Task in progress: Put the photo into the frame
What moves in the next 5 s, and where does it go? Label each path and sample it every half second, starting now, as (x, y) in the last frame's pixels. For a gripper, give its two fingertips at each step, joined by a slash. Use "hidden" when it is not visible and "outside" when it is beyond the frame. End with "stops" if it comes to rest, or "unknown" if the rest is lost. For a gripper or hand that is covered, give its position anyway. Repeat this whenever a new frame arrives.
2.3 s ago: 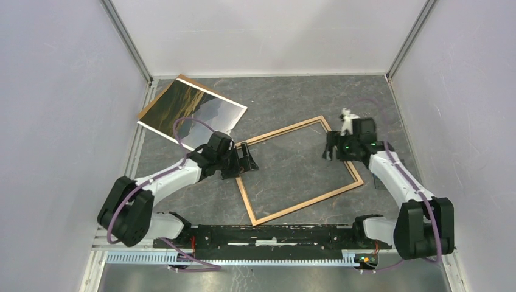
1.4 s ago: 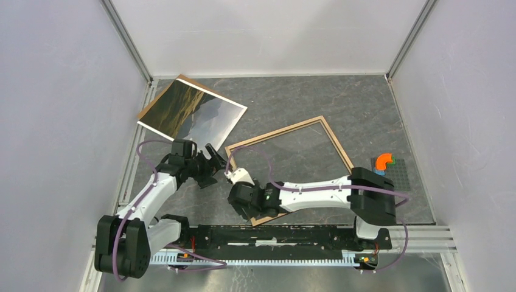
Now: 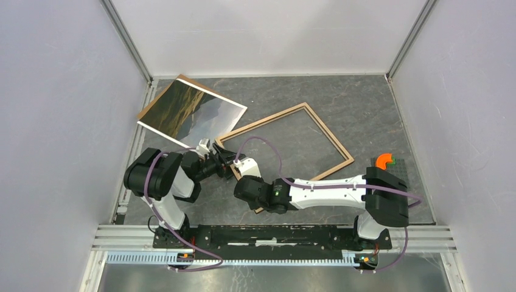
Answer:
robot's left gripper: (244, 165)/(245, 155) (245, 160)/(245, 151) (246, 158)/(245, 148) (247, 157)/(245, 147) (247, 157)/(245, 148) (247, 157)/(245, 148) (247, 157)/(245, 148) (247, 156)/(245, 148) stops
robot's right gripper: (250, 197)/(251, 196) (245, 192)/(263, 181) (282, 148)/(304, 141) (320, 134)/(338, 136) (322, 132)/(338, 133) (321, 135)/(337, 136) (318, 134)/(332, 136) (318, 135)/(332, 137) (318, 135)/(331, 137) stops

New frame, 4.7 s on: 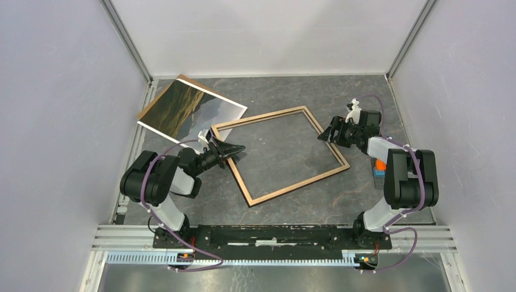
wooden picture frame: (279, 151) (279, 151) (279, 151) (279, 153) (278, 155) (282, 159) (282, 163) (283, 164) (283, 165) (294, 162) (295, 161)
robot's left gripper: (246, 152)/(245, 147) (247, 153)/(245, 146) (247, 153)/(245, 145) (247, 164)/(245, 149) (237, 164)/(246, 148) (236, 175)/(254, 161) (230, 177)/(249, 165) (235, 174)/(252, 164) (221, 181)/(237, 169) (242, 175)/(257, 163) (208, 138)/(228, 130)
robot's right gripper: (319, 137)/(331, 140) (319, 138)/(330, 141) (315, 144)/(327, 147) (322, 137)/(336, 139) (322, 142)/(337, 143) (321, 145)/(336, 146) (315, 152)/(330, 152) (316, 155)/(331, 154) (316, 164)/(332, 162) (316, 160)/(333, 158) (276, 149)/(290, 148)

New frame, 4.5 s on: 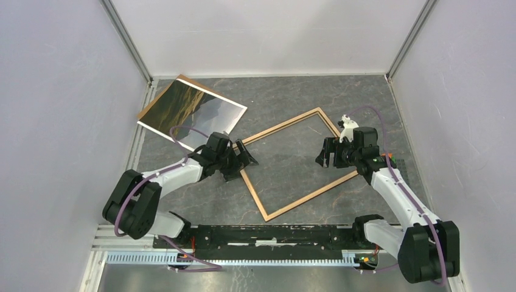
landscape photo with white back: (193, 117) (193, 117) (193, 117) (193, 117) (193, 117) (192, 117) (192, 117) (203, 123) (223, 136) stops
robot's left gripper: (242, 174)/(257, 163) (206, 134)/(227, 126) (218, 105)/(240, 102) (209, 108)/(232, 106) stops
robot's right gripper: (316, 160)/(333, 158) (270, 145)/(283, 145) (224, 124)/(235, 127) (226, 128)/(235, 132) (225, 125)/(233, 130) (224, 126)/(231, 132) (227, 128)/(227, 128) (239, 132)/(239, 132) (262, 152)/(262, 152) (258, 152)/(262, 155) (252, 152)/(257, 155)

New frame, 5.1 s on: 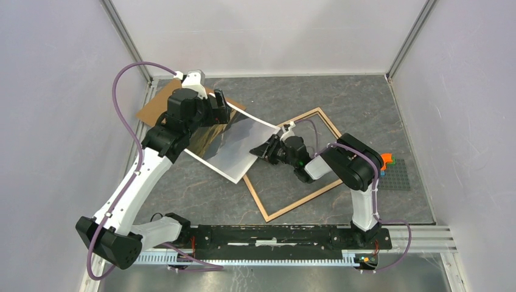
landscape photo with white back: (224, 136) (251, 128) (305, 118) (327, 125) (308, 152) (308, 157) (316, 167) (305, 163) (304, 161) (299, 161) (298, 161)
robot's right gripper: (251, 151)/(255, 153) (288, 134)/(288, 134) (369, 100)/(369, 100) (307, 145)/(307, 145) (280, 176)/(280, 176) (274, 179)/(274, 179) (282, 185)/(282, 185) (263, 175)/(263, 175) (265, 172)/(265, 171) (252, 172)/(266, 169) (252, 177)/(271, 170)

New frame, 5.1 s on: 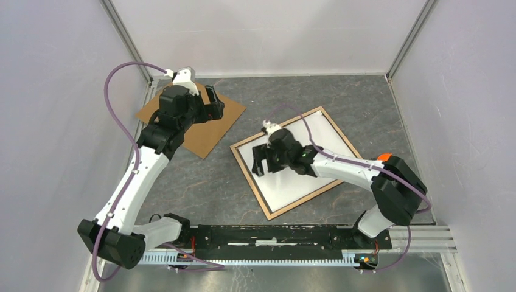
brown backing board: (191, 115) (191, 115) (191, 115) (191, 114) (194, 114) (209, 130) (220, 143) (222, 144) (223, 144) (223, 143) (221, 137)
robot's left gripper: (199, 107)/(222, 104) (188, 153)/(205, 139) (192, 167)/(202, 148) (194, 159)/(203, 141) (196, 160)/(205, 141) (201, 178)/(210, 159) (209, 194)/(222, 177) (200, 192)/(214, 175) (164, 159)/(181, 141) (155, 160)/(174, 142) (145, 154)/(165, 137)
robot's right gripper: (254, 169)/(272, 163) (243, 112)/(258, 109) (234, 100)/(249, 98) (231, 104)/(243, 104) (231, 101)/(242, 101) (252, 124)/(261, 125) (264, 150)/(277, 150) (270, 154)/(285, 139) (251, 198)/(246, 179) (228, 181)/(221, 169) (222, 172)/(221, 168)

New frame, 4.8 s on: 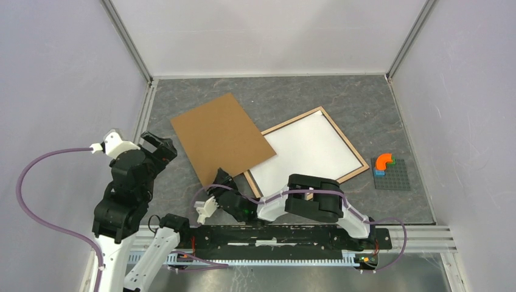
brown backing board: (222, 140) (220, 132) (243, 113) (264, 104) (263, 126) (260, 152) (259, 152) (260, 156) (263, 157) (269, 156) (274, 150)
robot's left gripper: (149, 156)/(169, 138) (140, 149)/(160, 131) (164, 122)/(188, 117) (200, 103)/(220, 103) (212, 108)/(231, 104) (195, 166)/(213, 154) (205, 180)/(218, 166) (209, 182)/(219, 166) (214, 187)/(221, 174) (223, 187)/(224, 183) (230, 178)/(231, 174)
robot's right gripper: (222, 174)/(219, 167) (222, 158)/(222, 158) (254, 129)/(254, 129) (303, 87)/(303, 87) (306, 103)/(306, 103) (300, 124)/(300, 124) (293, 122)/(297, 126) (301, 126)/(316, 131) (304, 151)/(322, 150) (312, 149)/(331, 150) (317, 149)/(337, 150)

